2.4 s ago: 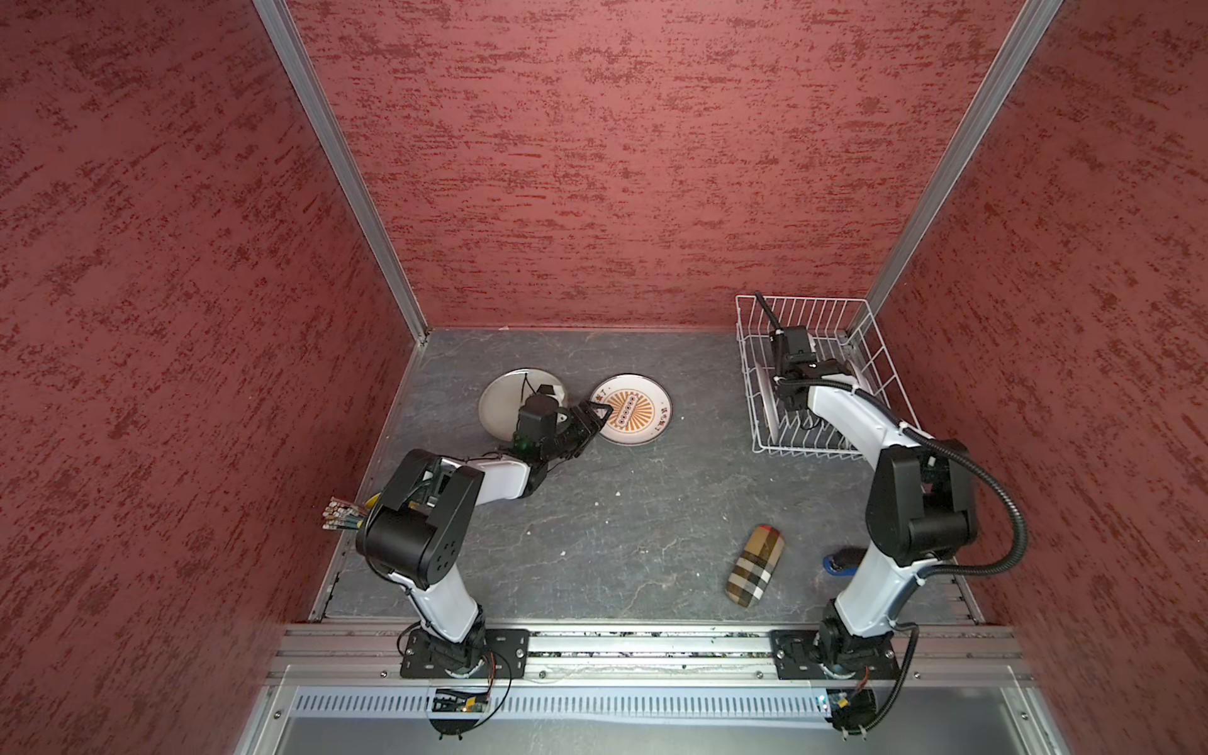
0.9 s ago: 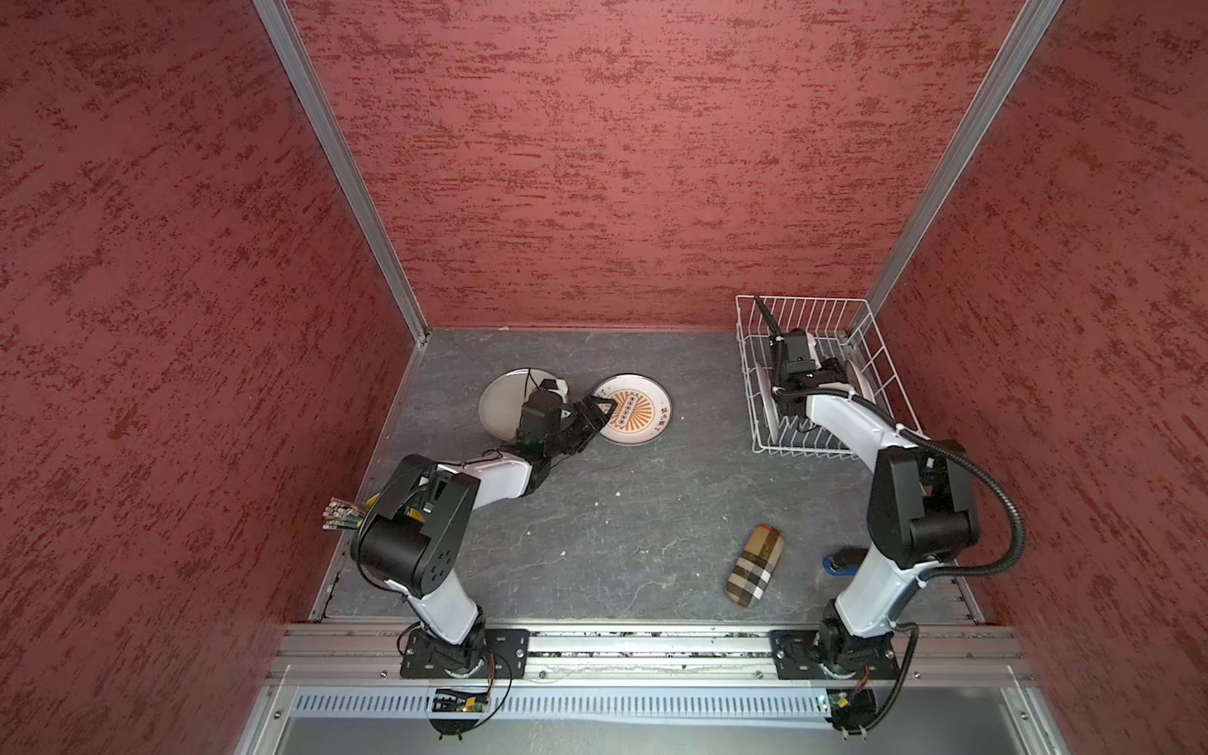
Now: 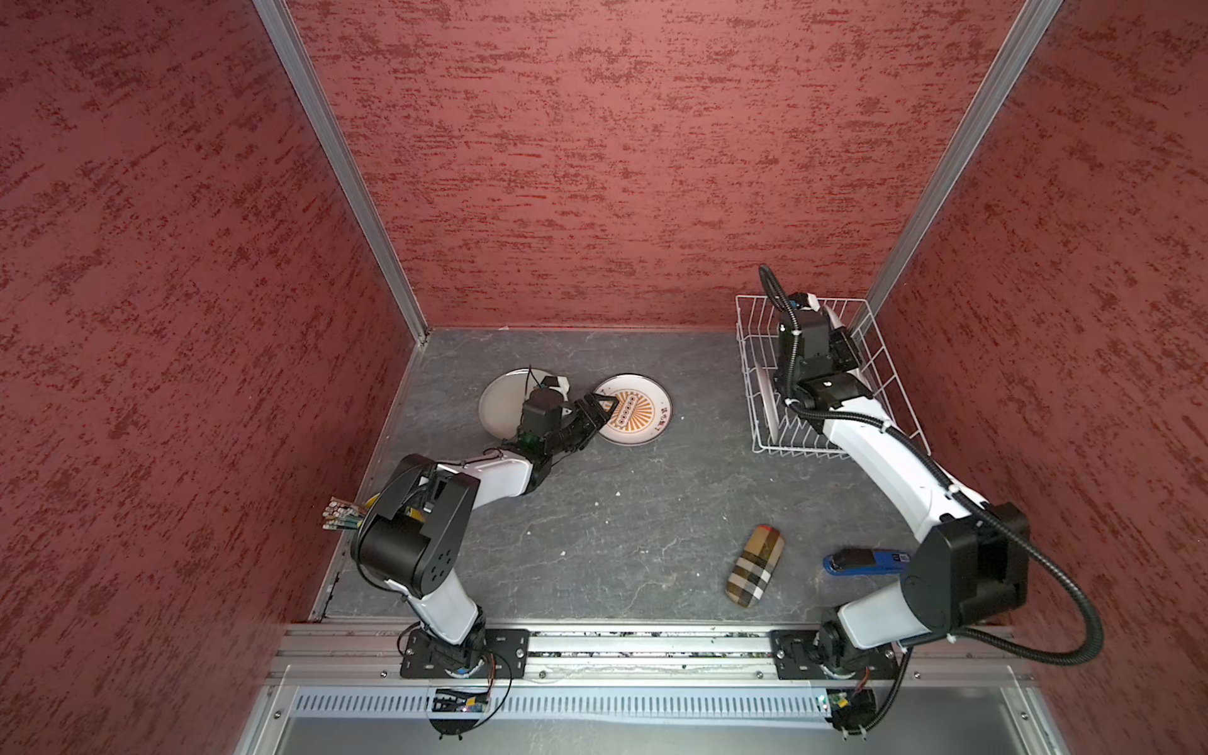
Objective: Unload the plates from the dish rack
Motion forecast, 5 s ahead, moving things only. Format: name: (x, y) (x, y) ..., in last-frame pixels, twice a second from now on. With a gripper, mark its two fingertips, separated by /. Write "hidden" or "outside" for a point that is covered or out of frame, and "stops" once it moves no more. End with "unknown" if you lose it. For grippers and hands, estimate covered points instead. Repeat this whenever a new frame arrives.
white plate with green and red rim: (819, 340) (815, 293) (733, 335) (685, 377) (659, 382) (651, 383) (642, 390) (634, 398) (627, 411) stops
robot's left gripper: (600, 420)/(618, 401) (604, 415)/(620, 396) (606, 410)/(621, 391) (607, 398)/(621, 379) (612, 396)/(626, 380) (615, 394)/(616, 392) (609, 397)/(610, 396) (597, 403)/(598, 402) (596, 421)/(597, 419) stops
robot's right gripper: (846, 341)/(848, 340) (848, 299)/(851, 299) (766, 339)/(769, 340) (724, 379)/(726, 379) (696, 381)/(697, 382) (691, 383)/(692, 384) (687, 372)/(709, 384) (698, 365)/(724, 376) stops

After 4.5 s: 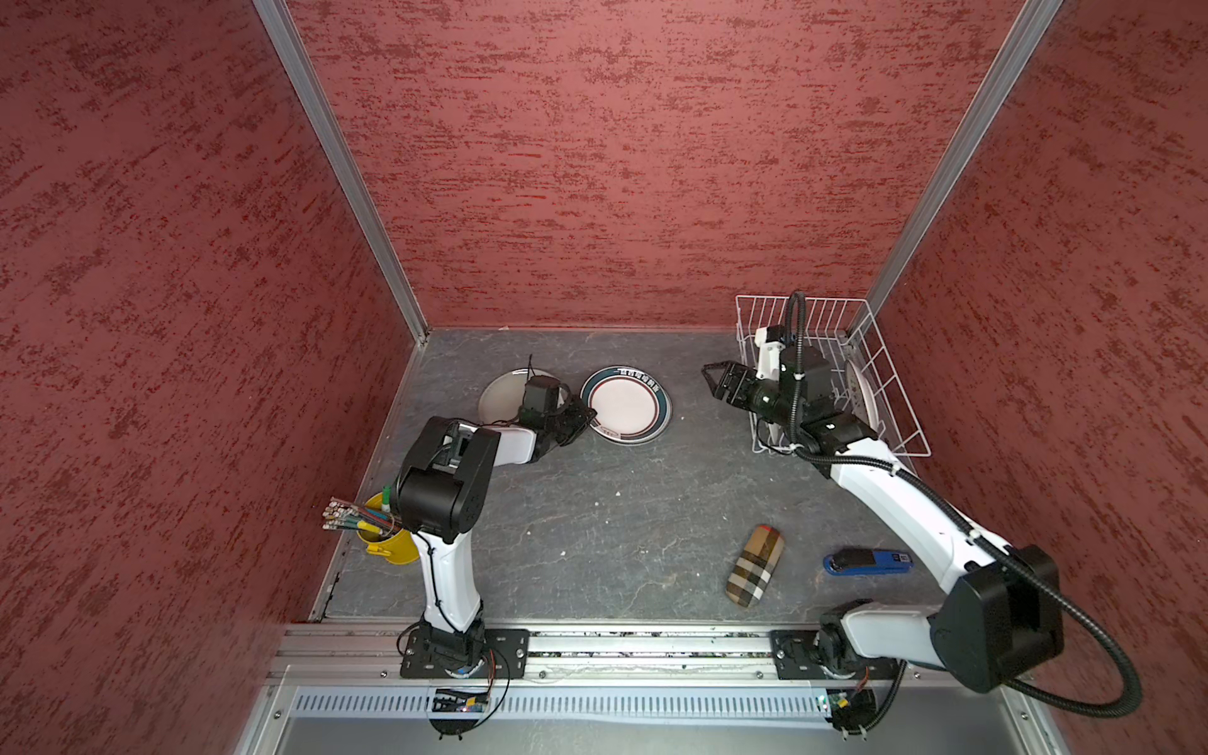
robot's left gripper: (594, 414)/(596, 413) (596, 416)/(597, 415) (594, 416)/(607, 403) (587, 420)/(606, 404) (586, 428)/(608, 412) (583, 409)/(606, 394) (593, 405)/(616, 389) (596, 406)/(618, 390) stops
robot's right gripper: (704, 368)/(732, 378) (705, 368)/(733, 378) (707, 369)/(736, 379) (708, 369)/(737, 379) (709, 368)/(738, 378) (733, 358)/(768, 367) (764, 366)/(808, 371) (792, 384)/(836, 382) (848, 388)/(884, 384) stops

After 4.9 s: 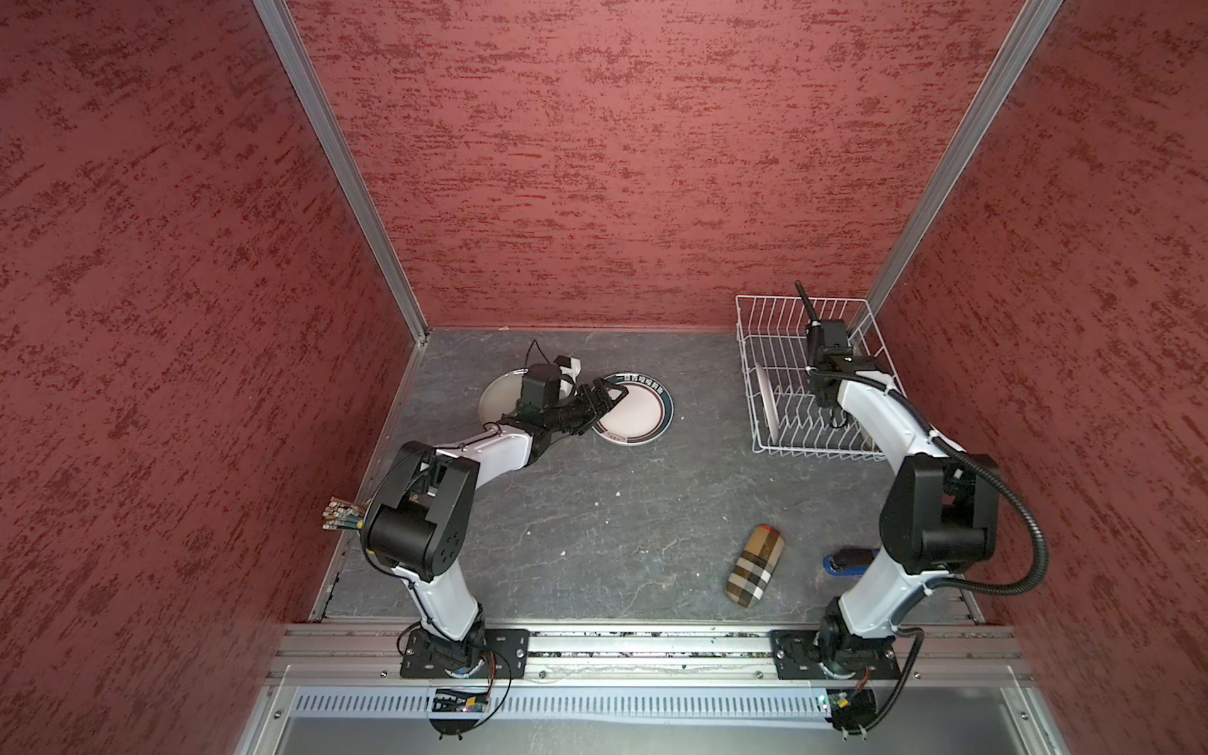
white plate with orange sunburst: (863, 398) (863, 398) (863, 398) (859, 392) (857, 370) (849, 329) (806, 299) (735, 316) (674, 366) (654, 379) (649, 379)
robot's right gripper: (853, 392)/(874, 386) (861, 390)/(874, 386) (868, 388)/(874, 386) (870, 384)/(872, 383) (872, 371)/(875, 370) (877, 330)/(880, 329) (823, 292)/(826, 291) (762, 315)/(765, 314) (708, 371)/(710, 371) (697, 374)/(699, 375) (686, 378)/(688, 378)

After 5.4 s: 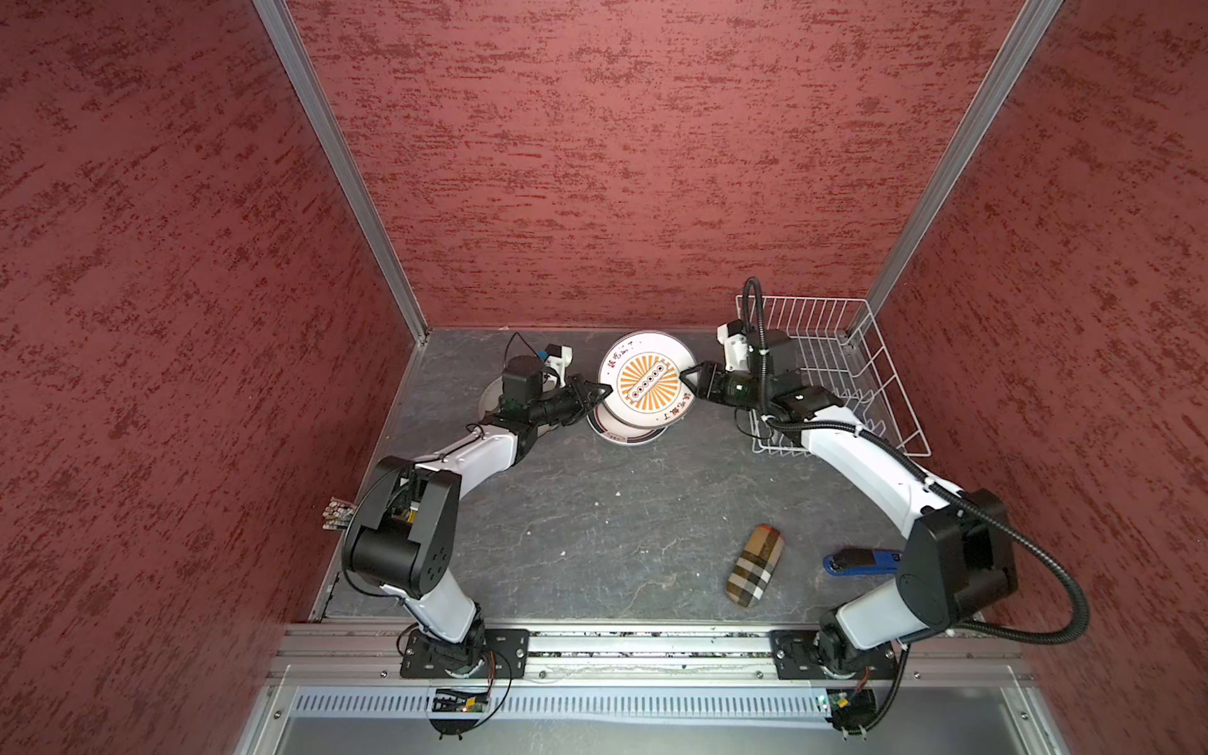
white plate with orange sunburst: (649, 379) (636, 385) (629, 397) stops
robot's left gripper: (609, 390)/(610, 389) (599, 395)/(600, 394) (594, 408)/(595, 406) (594, 412)/(595, 411) (594, 415)/(595, 414) (595, 414)/(597, 412) (593, 414)/(603, 405) (591, 413)/(604, 400) (582, 425)/(598, 411) (583, 417)/(600, 403) (586, 412)/(604, 398)
robot's right gripper: (680, 376)/(695, 380) (690, 362)/(718, 370) (709, 365)/(738, 373) (714, 367)/(744, 374) (719, 367)/(749, 375) (723, 365)/(754, 373) (726, 367)/(758, 375) (731, 365)/(762, 373) (735, 365)/(767, 373) (751, 376)/(789, 383) (754, 376)/(792, 383)

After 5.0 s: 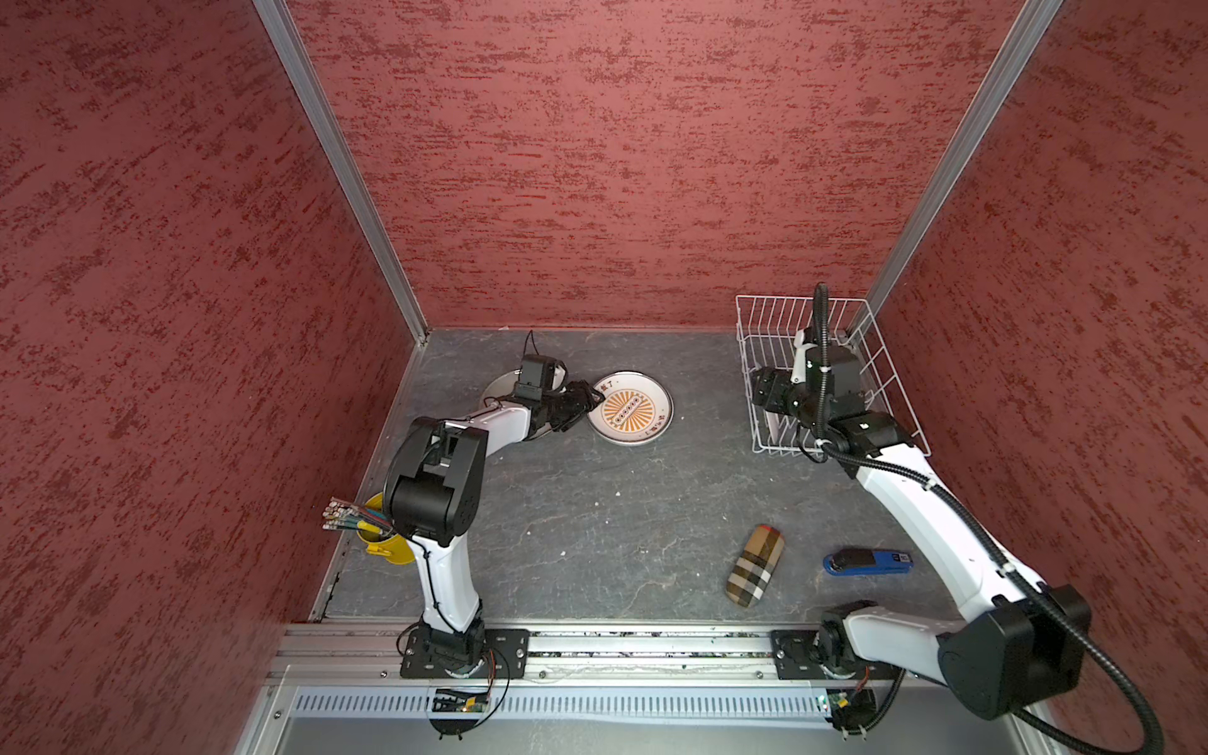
white plate with dark green lettered rim: (766, 400) (766, 400) (766, 400) (766, 400) (766, 400) (766, 397) (766, 393) (766, 391) (775, 359) (753, 344) (688, 365)
robot's right gripper: (754, 376)/(792, 383) (758, 377)/(796, 384) (786, 375)/(829, 378) (760, 371)/(795, 363) (761, 384)/(780, 377) (763, 386)/(774, 381) (764, 387)/(771, 384) (772, 384)/(773, 383) (783, 371)/(785, 370) (797, 337)/(799, 337) (712, 369)/(714, 369)

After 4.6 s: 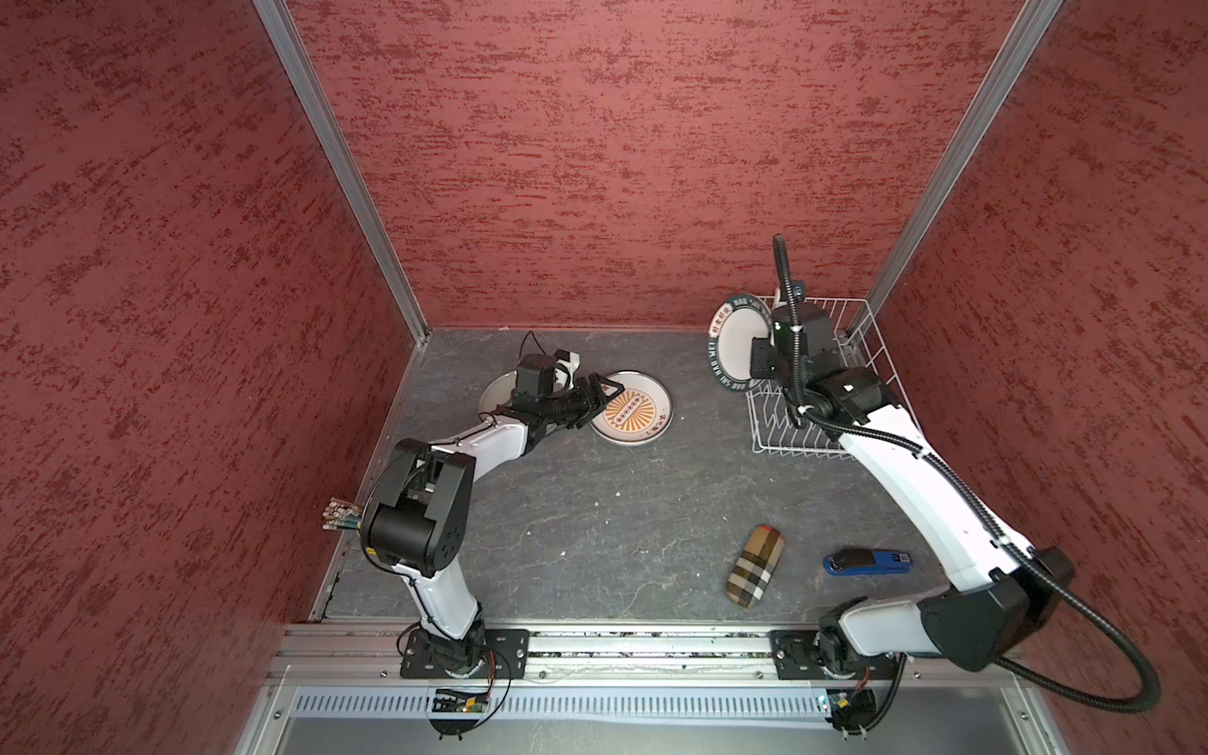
white plate with dark green lettered rim: (744, 342) (668, 374) (644, 383) (632, 395) (626, 406) stops
robot's left gripper: (606, 404)/(623, 388) (609, 402)/(623, 387) (612, 393)/(615, 389) (595, 400)/(596, 399) (595, 409)/(596, 408) (602, 408)/(603, 407) (596, 409)/(615, 395) (574, 413)/(607, 395) (476, 407)/(515, 394) (465, 416)/(511, 415) (480, 430)/(525, 432)
robot's right gripper: (770, 340)/(773, 340) (701, 368)/(703, 368) (682, 376)/(683, 377) (680, 368)/(708, 379) (705, 358)/(736, 369) (714, 360)/(746, 370) (721, 360)/(754, 371) (767, 373)/(805, 389) (798, 421)/(844, 437) (799, 416)/(846, 429) (798, 412)/(846, 425)

